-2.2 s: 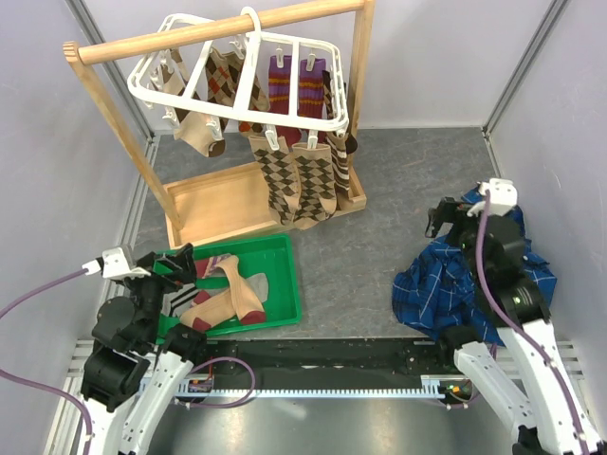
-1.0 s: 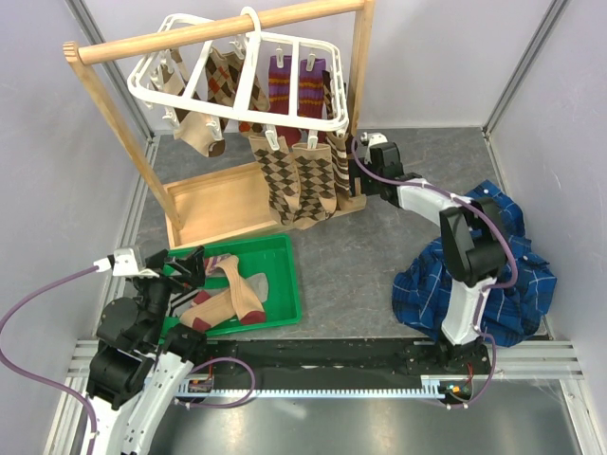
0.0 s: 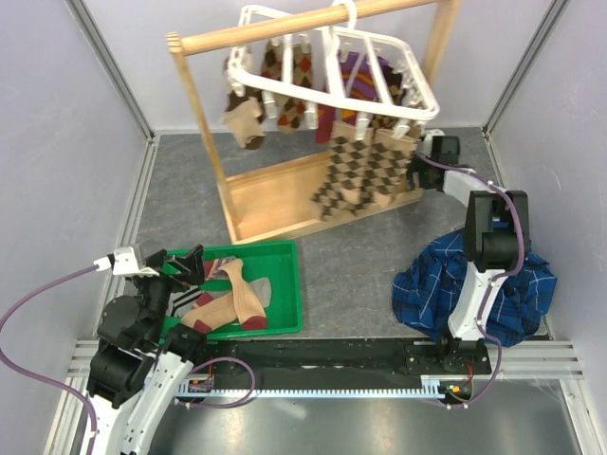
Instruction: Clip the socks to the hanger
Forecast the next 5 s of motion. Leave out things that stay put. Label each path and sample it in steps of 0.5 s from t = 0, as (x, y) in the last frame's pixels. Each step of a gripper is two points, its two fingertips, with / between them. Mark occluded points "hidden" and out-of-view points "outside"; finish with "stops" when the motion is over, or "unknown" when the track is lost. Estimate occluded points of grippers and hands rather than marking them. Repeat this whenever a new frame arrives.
wooden rack with tray base: (316, 126) (384, 125) (396, 125) stops
white clip hanger: (330, 64) (418, 62) (436, 63) (428, 63) stops
green plastic bin: (230, 290) (231, 292) (231, 292) (229, 283) (226, 261) (222, 246) (219, 232) (216, 225) stops
tan sock with maroon toe and purple stripes: (239, 287) (240, 289) (240, 289) (237, 281) (230, 260) (227, 246) (225, 232) (224, 226) stops
tan sock with maroon toe and purple stripes: (211, 311) (212, 312) (212, 312) (209, 302) (202, 276) (201, 258) (200, 240) (200, 231) stops
robot's left gripper: (166, 249)/(199, 244) (170, 247)/(203, 242) (200, 251)/(228, 237) (206, 254)/(228, 233) (209, 207)/(231, 191) (218, 162)/(241, 149) (203, 156)/(227, 141) (218, 178)/(248, 170) (247, 183)/(278, 190) (334, 161)/(364, 180) (377, 124)/(401, 138)
robot's right gripper: (415, 185)/(443, 181) (477, 181)/(508, 184) (509, 154)/(540, 172) (525, 177)/(550, 203) (523, 190)/(547, 215) (519, 193)/(543, 220) (514, 192)/(545, 219) (492, 176)/(541, 183) (444, 172)/(487, 162) (436, 171)/(478, 158) (429, 174)/(470, 158)

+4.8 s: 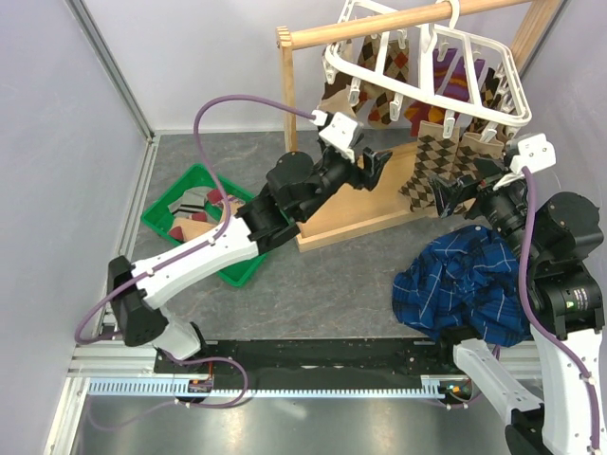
robot's left gripper: (365, 134)/(390, 150) (386, 116)/(407, 128) (386, 109)/(400, 116) (389, 104)/(400, 110) (395, 120)/(399, 123) (399, 131)/(403, 135) (398, 132)/(402, 136) (398, 134)/(402, 138) (383, 131)/(406, 151) (279, 164)/(312, 168) (203, 206)/(229, 194)
robot's right gripper: (431, 173)/(473, 159) (427, 175)/(467, 159) (425, 177)/(466, 159) (423, 177)/(463, 159) (408, 166)/(442, 151) (398, 125)/(427, 121) (390, 125)/(412, 124) (394, 120)/(401, 119) (401, 116)/(401, 116) stops

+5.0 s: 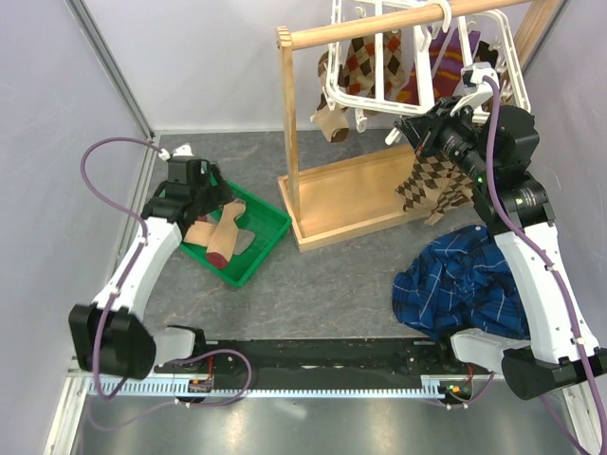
tan sock with maroon toe and purple stripes: (224, 226) (224, 226) (224, 226) (224, 226) (224, 224) (225, 213) (235, 183) (293, 211) (340, 207) (357, 200) (358, 192)
robot's left gripper: (203, 206)/(228, 194) (200, 208)/(211, 199) (207, 203)/(216, 196) (214, 202)/(218, 199) (216, 191)/(216, 191) (209, 167)/(209, 167) (225, 148)/(225, 148) (293, 176)/(293, 176) (354, 178)/(354, 178) (366, 157)/(366, 157) (369, 150)/(369, 150)

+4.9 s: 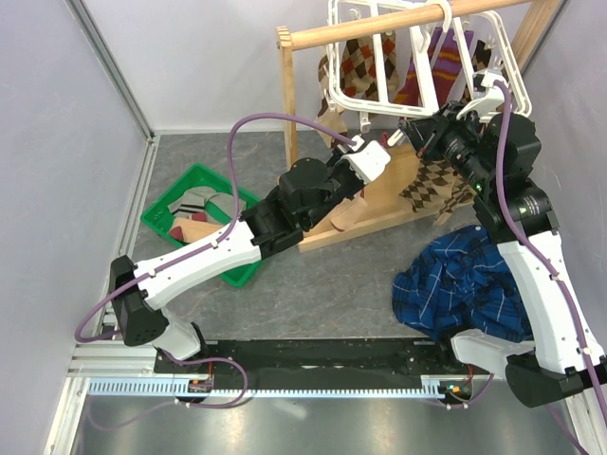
tan sock with maroon toe and purple stripes: (356, 192) (363, 192) (366, 195) (367, 195) (371, 194) (378, 187) (387, 175) (397, 179) (393, 170) stops
robot's left gripper: (368, 153)/(368, 153) (374, 150)/(374, 150) (375, 153)/(375, 153) (379, 155)/(379, 155) (382, 152)/(382, 152) (384, 150)/(384, 150) (372, 141)/(393, 164) (342, 136)/(370, 161) (357, 130)/(382, 153) (350, 108)/(381, 125) (349, 98)/(378, 112)
robot's right gripper: (407, 123)/(407, 123) (406, 124)/(407, 124) (408, 124)/(409, 124) (409, 125)/(410, 125) (408, 126)/(409, 126) (397, 125)/(419, 132) (400, 123)/(430, 131) (401, 130)/(434, 131) (403, 137)/(437, 133) (406, 138)/(442, 132) (408, 138)/(443, 131)

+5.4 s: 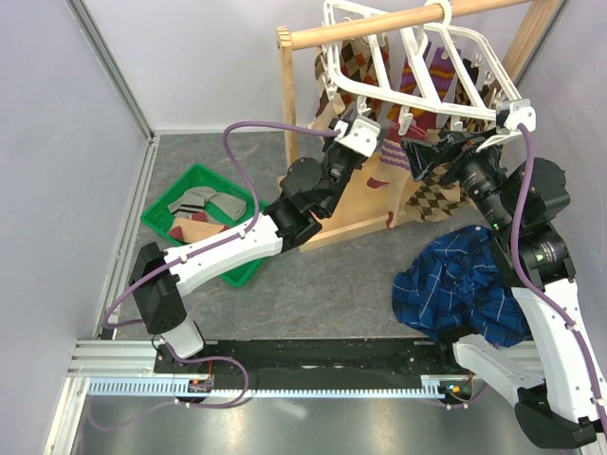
tan sock with maroon toe and purple stripes: (395, 174) (392, 171) (390, 167) (389, 165) (390, 166) (389, 166) (408, 184) (407, 181) (405, 182) (407, 182) (410, 183)
robot's left gripper: (355, 110)/(371, 118) (352, 111)/(364, 117) (347, 113)/(376, 131) (349, 106)/(378, 122) (358, 108)/(370, 114) (364, 115)/(370, 119) (377, 138)/(381, 143) (380, 146)/(384, 150) stops
robot's right gripper: (406, 139)/(441, 132) (400, 143)/(434, 132) (401, 146)/(435, 133) (403, 147)/(438, 133) (404, 148)/(439, 133) (395, 151)/(427, 133) (381, 142)/(407, 126) (372, 140)/(395, 131) (378, 135)/(394, 130) stops

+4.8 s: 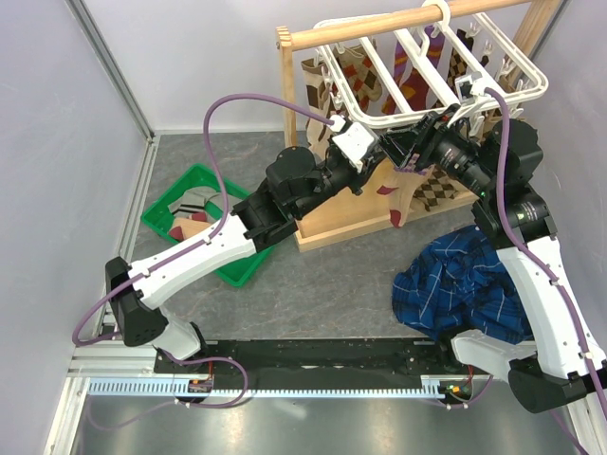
tan sock with maroon toe and purple stripes: (200, 231) (200, 231) (200, 231) (200, 231) (200, 231) (200, 231) (200, 231) (203, 231) (205, 209) (234, 237) (241, 245)
robot's left gripper: (383, 148)/(387, 152) (383, 149)/(388, 154) (367, 149)/(390, 171) (273, 195)/(300, 203) (192, 218)/(215, 208) (194, 210)/(213, 206) (194, 221)/(207, 219) (201, 222)/(201, 222) (200, 196)/(200, 196) (238, 233)/(238, 232) (236, 228)/(251, 224)

